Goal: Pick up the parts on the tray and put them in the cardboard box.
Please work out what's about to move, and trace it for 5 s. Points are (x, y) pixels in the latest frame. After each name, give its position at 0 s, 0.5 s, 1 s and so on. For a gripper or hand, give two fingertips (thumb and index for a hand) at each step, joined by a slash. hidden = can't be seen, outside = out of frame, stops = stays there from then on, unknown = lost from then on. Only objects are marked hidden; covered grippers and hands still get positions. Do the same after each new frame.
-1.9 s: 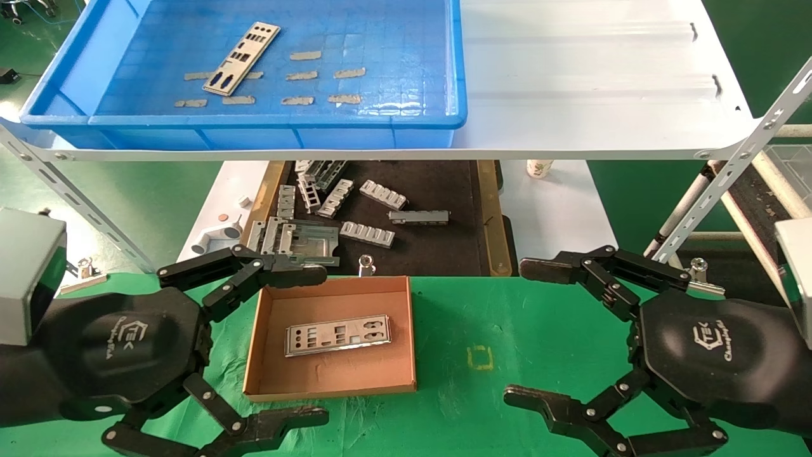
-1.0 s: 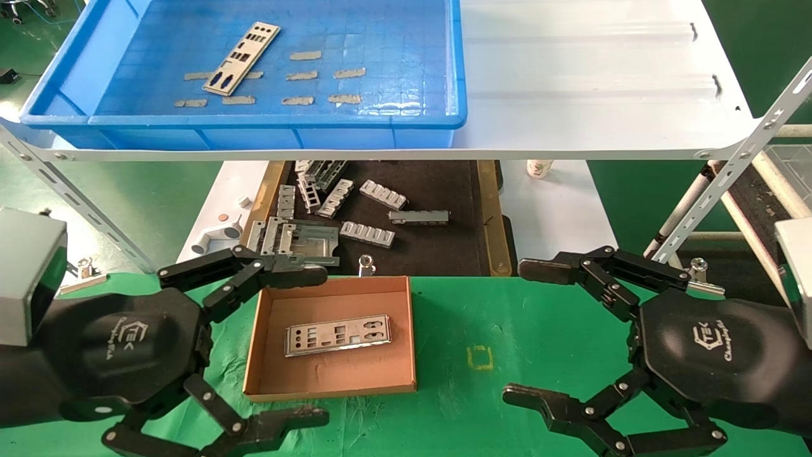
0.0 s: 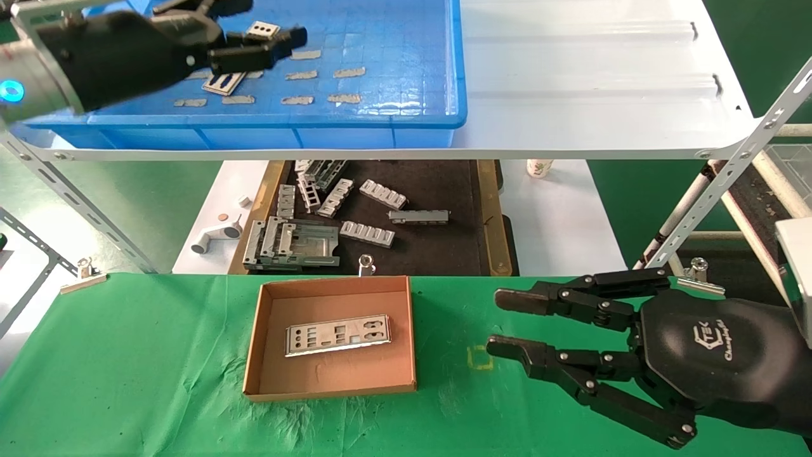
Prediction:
silver metal I/O plate: (242, 58) (242, 58) (242, 58) (242, 58) (242, 58) (243, 58) (247, 53) (255, 29) (285, 39) (304, 131) (322, 224)
robot's left gripper: (297, 39)/(254, 7) (278, 39)/(233, 12) (257, 50)/(209, 30) (262, 56)/(215, 41) (262, 58)/(219, 45) (261, 58)/(230, 49) (255, 51)/(237, 45) (264, 14)/(248, 6) (302, 15)/outside (315, 72)/(307, 45) (329, 212)/(327, 185)
robot's right gripper: (518, 375)/(523, 314) (515, 351)/(517, 333) stops

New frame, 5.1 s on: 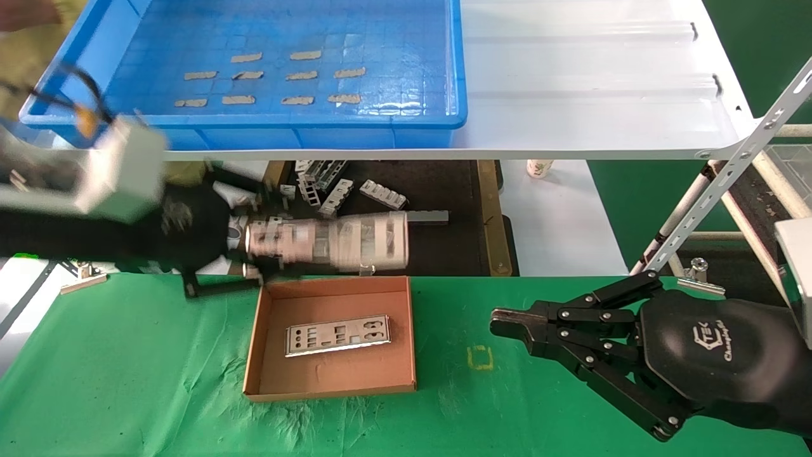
silver metal I/O plate: (326, 242) (324, 330) (336, 338) stops
robot's left gripper: (329, 242)/(329, 215) (330, 326)/(331, 304) (340, 340)/(340, 321) (341, 337)/(341, 318) (341, 336)/(340, 312) (348, 333)/(345, 290) (359, 325)/(351, 270) (357, 319)/(346, 255) (342, 335)/(333, 255) (323, 397)/(323, 285) (320, 405)/(323, 289)
robot's right gripper: (515, 345)/(516, 339) (515, 345)/(516, 339) (515, 345)/(516, 339) (515, 345)/(516, 339) (515, 345)/(516, 339) (515, 345)/(516, 339) (515, 350)/(517, 334) (518, 375)/(523, 314) (529, 407)/(537, 294) (537, 421)/(545, 287) (538, 422)/(546, 286)

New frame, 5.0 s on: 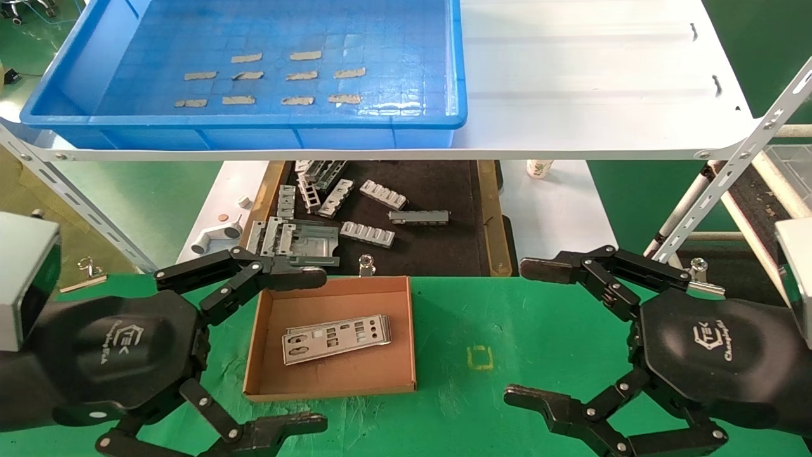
silver metal I/O plate: (334, 339) (334, 339) (334, 339) (333, 338) (330, 331) (327, 324) (112, 207) hidden hidden (348, 1) (349, 3)
silver metal I/O plate: (337, 335) (337, 335) (337, 335) (337, 334) (334, 330) (331, 325) (115, 208) hidden hidden (348, 2) (349, 5)
human hand: outside outside outside (298, 302)/(321, 339) (303, 300)/(319, 340) (308, 298)/(317, 341) (104, 201)/(147, 234) outside (241, 0)/(257, 3) (333, 0)/(353, 9) (335, 0)/(358, 14)

